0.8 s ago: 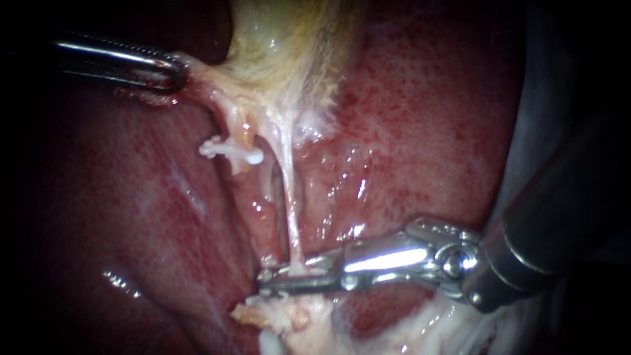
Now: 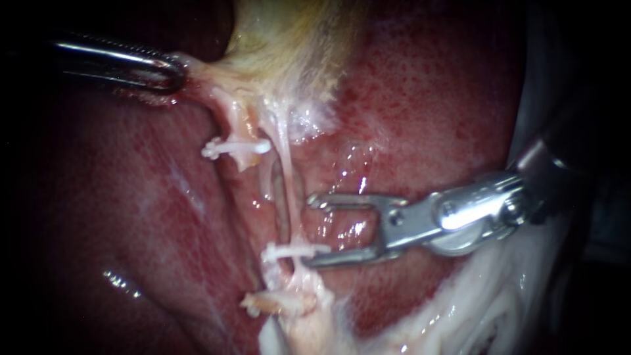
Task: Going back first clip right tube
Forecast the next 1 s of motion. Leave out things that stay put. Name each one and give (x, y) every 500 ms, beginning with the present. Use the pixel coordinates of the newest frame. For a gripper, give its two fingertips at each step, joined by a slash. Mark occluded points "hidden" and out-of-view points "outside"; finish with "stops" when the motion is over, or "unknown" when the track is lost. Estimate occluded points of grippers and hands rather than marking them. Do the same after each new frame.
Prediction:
white surgical clip: (296, 250) (297, 251) (310, 251)
gallbladder with tubes: (282, 63) (285, 65) (304, 69)
left gripper: (184, 67)/(181, 85) (188, 68)/(185, 87) (240, 101)/(235, 118)
right gripper: (309, 201)/(306, 262) (380, 176)/(383, 244) (390, 175)/(393, 242)

